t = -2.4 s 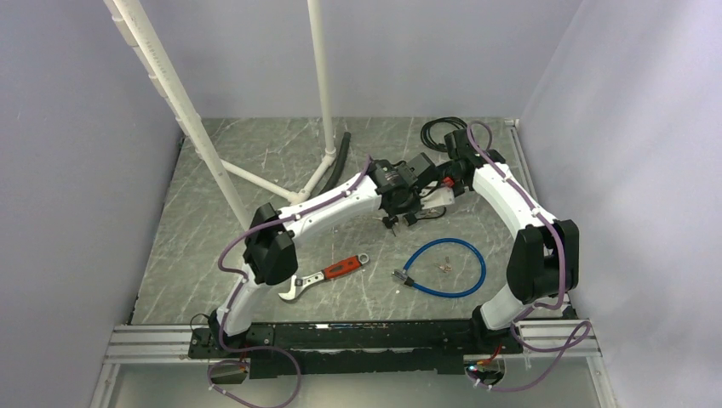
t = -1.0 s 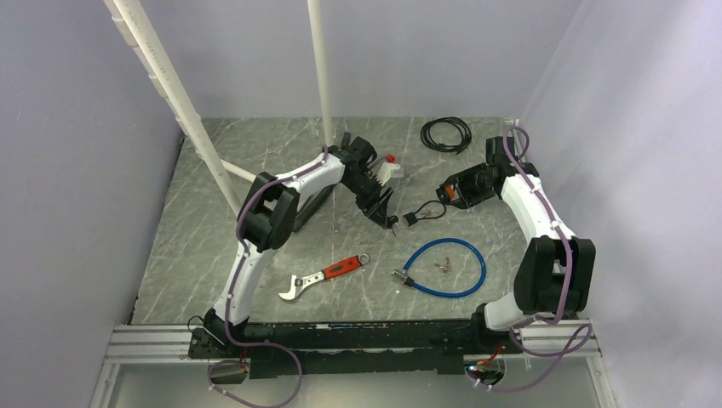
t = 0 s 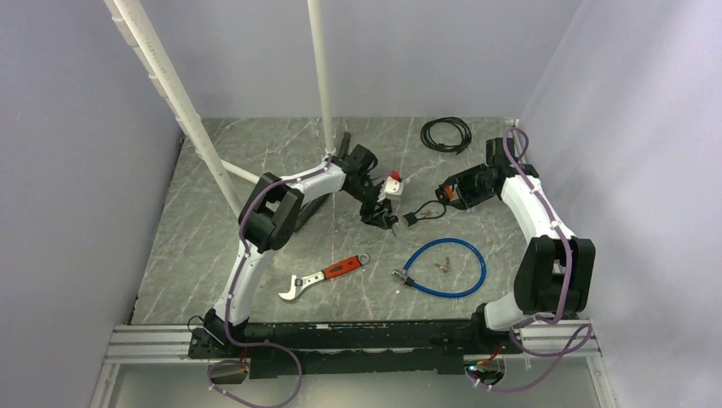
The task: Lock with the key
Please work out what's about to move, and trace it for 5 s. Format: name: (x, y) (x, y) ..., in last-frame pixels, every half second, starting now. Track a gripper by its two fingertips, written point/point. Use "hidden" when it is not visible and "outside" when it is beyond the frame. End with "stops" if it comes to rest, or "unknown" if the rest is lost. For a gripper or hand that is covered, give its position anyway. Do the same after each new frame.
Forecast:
black-headed keys: (391, 223) (384, 219) (377, 215) (382, 209) (397, 203) hidden hidden hidden hidden hidden hidden
orange and black padlock: (447, 194) (445, 193) (443, 193) (437, 193) (429, 195) stops
robot's left gripper: (391, 215)/(387, 230) (386, 227)/(385, 232) (375, 228)/(375, 233) (375, 190)/(378, 194) (397, 188)/(400, 193) (402, 193)/(404, 199) (403, 194)/(405, 199) (403, 196)/(405, 201) (404, 196)/(406, 201) (405, 199)/(407, 204) (409, 201)/(411, 206)
robot's right gripper: (443, 188)/(448, 202) (443, 189)/(448, 202) (440, 186)/(445, 200) (436, 188)/(440, 202) (422, 189)/(425, 203) stops

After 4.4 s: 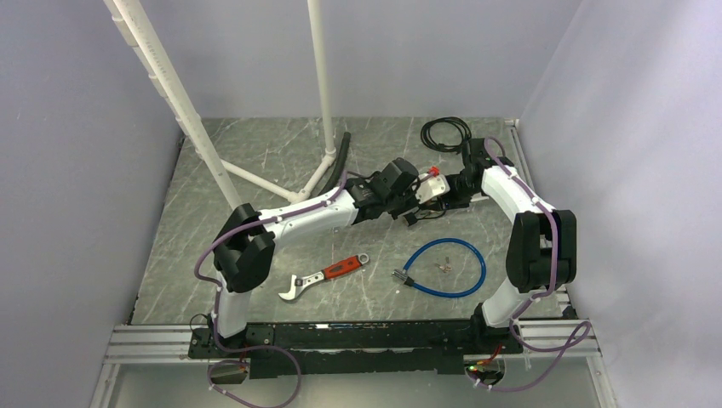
orange and black padlock: (430, 200) (430, 200) hidden (421, 195) (412, 198) (420, 197) (431, 196) stops
robot's left gripper: (405, 199)/(407, 204) (408, 200)/(410, 205) (410, 205)/(411, 208) (406, 200)/(406, 200) (400, 190)/(401, 191) (380, 216)/(384, 233) (392, 232)/(392, 249) (392, 231)/(392, 242) (384, 231)/(381, 245) (390, 224)/(384, 241) (394, 230)/(388, 241)
robot's right gripper: (420, 194)/(423, 208) (420, 194)/(424, 208) (417, 190)/(421, 204) (414, 188)/(417, 202) (406, 194)/(409, 207) (419, 190)/(423, 204) (431, 188)/(435, 202) stops

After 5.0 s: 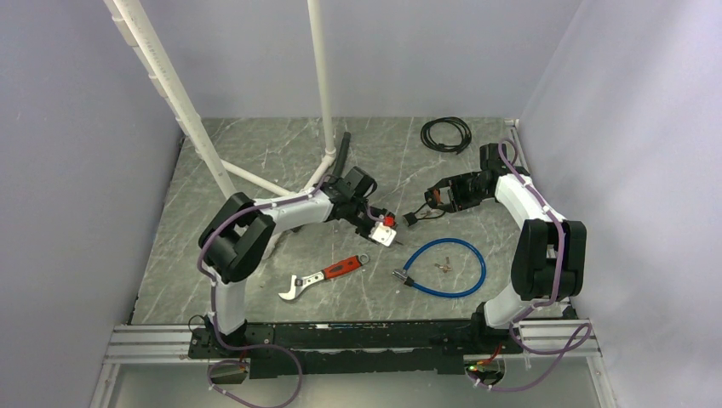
black-headed keys: (390, 238) (388, 237) (385, 234) (389, 219) (404, 200) (415, 206) stops
robot's left gripper: (394, 231)/(388, 241) (391, 234)/(385, 243) (387, 235)/(383, 241) (389, 223)/(387, 228) (399, 199)/(402, 204) (410, 196)/(413, 201) (413, 194)/(416, 200) (408, 204)/(410, 210) stops

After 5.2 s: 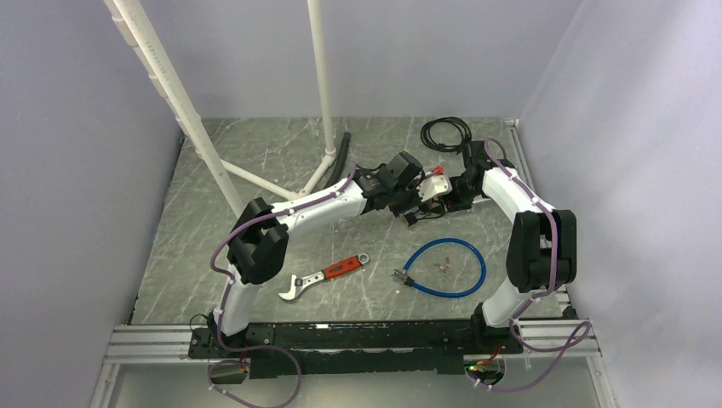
black-headed keys: (417, 208) hidden hidden hidden hidden hidden hidden hidden hidden (391, 207) (391, 197)
orange and black padlock: (429, 204) (428, 205) (428, 206) hidden hidden hidden hidden hidden hidden (410, 207) (410, 196)
robot's left gripper: (407, 201)/(409, 207) (407, 202)/(409, 208) (406, 205)/(408, 211) (409, 205)/(411, 211) (407, 210)/(408, 216) (408, 209)/(408, 215) (419, 210)/(419, 210) (407, 204)/(407, 204) (406, 204)/(406, 204) (398, 202)/(398, 202) (400, 186)/(400, 186)
robot's right gripper: (422, 197)/(426, 211) (421, 198)/(425, 211) (420, 199)/(424, 213) (422, 199)/(427, 212) (419, 204)/(425, 216) (416, 203)/(422, 216) (409, 196)/(414, 209) (407, 198)/(411, 211) stops

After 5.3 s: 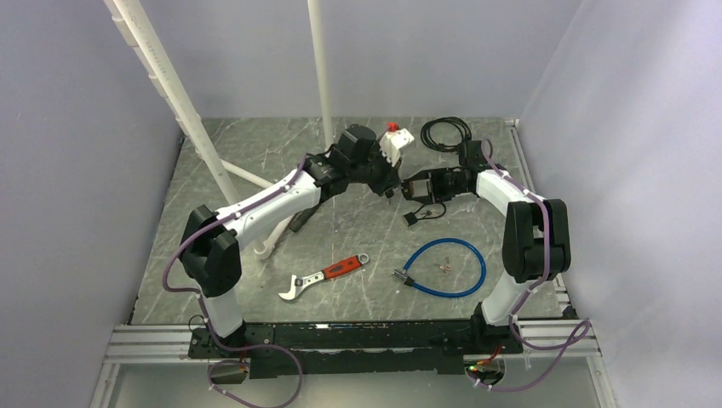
black-headed keys: (390, 192) (390, 176) (389, 170) (388, 172) (388, 177) stops
orange and black padlock: (410, 189) (406, 175) (404, 167) (404, 172) (404, 172) stops
robot's left gripper: (399, 181)/(399, 181) (393, 161)/(393, 161) (392, 157)/(392, 157) (392, 160)/(392, 160) (392, 167)/(392, 167) (394, 167)/(394, 167) (391, 165)/(391, 165) (390, 164)/(390, 164) (392, 168)/(392, 168) (396, 171)/(396, 171) (392, 167)/(392, 167)
robot's right gripper: (406, 184)/(408, 197) (407, 160)/(408, 174) (403, 158)/(403, 172) (403, 167)/(402, 181) (403, 166)/(402, 180) (401, 164)/(400, 178) (401, 167)/(400, 181) stops

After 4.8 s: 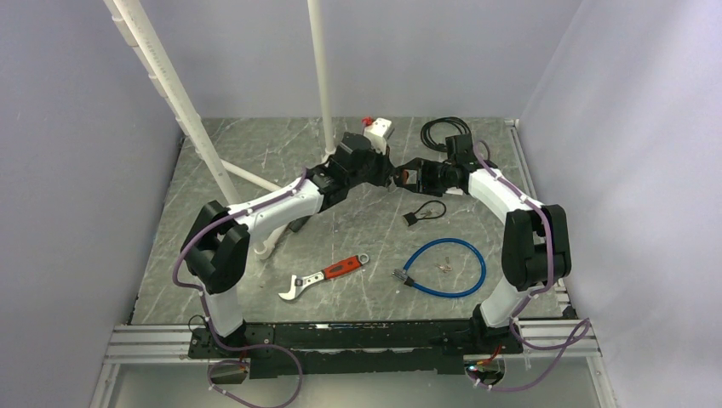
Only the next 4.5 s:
orange and black padlock: (402, 177) (400, 177) (400, 169) (400, 167) (399, 171) (398, 170) (397, 170) (393, 165) (395, 161) (393, 158)
robot's left gripper: (393, 168)/(393, 168) (394, 169)/(394, 169) (393, 167)/(393, 167) (391, 167)/(391, 167) (391, 166)/(391, 166) (390, 166)/(394, 167) (369, 162)/(390, 176) (374, 167)/(391, 185) (365, 158)/(382, 173) (377, 162)/(390, 182)
robot's right gripper: (399, 170)/(398, 184) (398, 170)/(397, 184) (398, 165)/(397, 179) (398, 160)/(397, 174) (394, 164)/(393, 178) (393, 164)/(392, 178) (396, 165)/(395, 179) (392, 157)/(392, 171) (391, 153)/(391, 166) (392, 152)/(392, 165)

